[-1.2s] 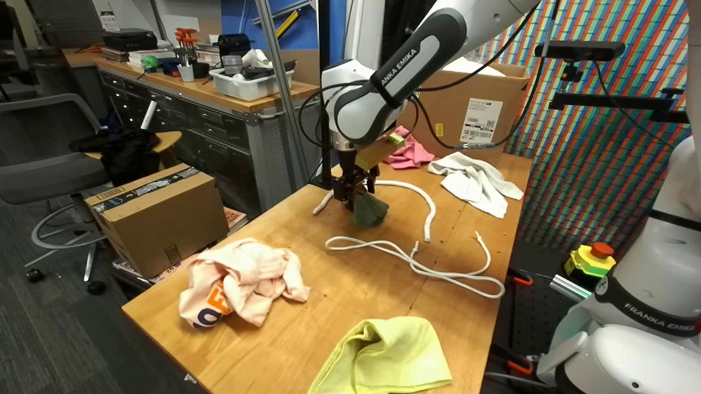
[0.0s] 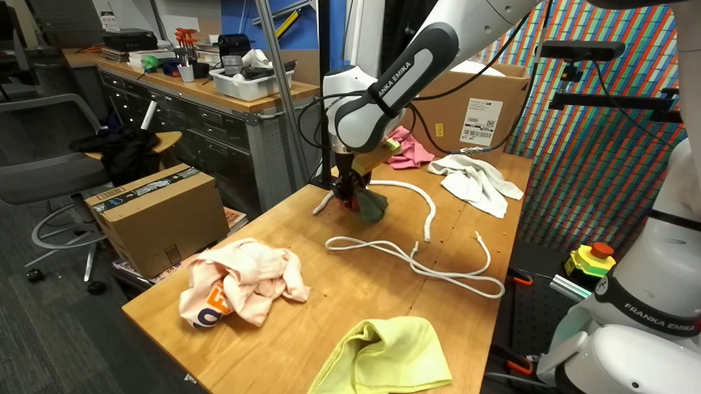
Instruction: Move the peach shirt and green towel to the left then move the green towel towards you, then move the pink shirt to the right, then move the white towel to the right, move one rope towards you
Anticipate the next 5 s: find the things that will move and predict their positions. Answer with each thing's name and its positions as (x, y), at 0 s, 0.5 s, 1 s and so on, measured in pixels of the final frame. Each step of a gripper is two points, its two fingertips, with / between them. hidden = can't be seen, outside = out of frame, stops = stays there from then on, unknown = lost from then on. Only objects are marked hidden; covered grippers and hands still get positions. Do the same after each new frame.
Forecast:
red plush radish with green leaves: (365, 201) (370, 198) (376, 197) (384, 200) stops
gripper: (362, 198)/(350, 206) (362, 197)/(358, 200) (371, 198)/(367, 202) (379, 201)/(375, 204) (380, 200)/(373, 207) (390, 192)/(373, 209) (395, 178)/(377, 193) (402, 155)/(383, 169) (411, 125)/(395, 136) (430, 91)/(421, 97) (444, 78)/(443, 78)

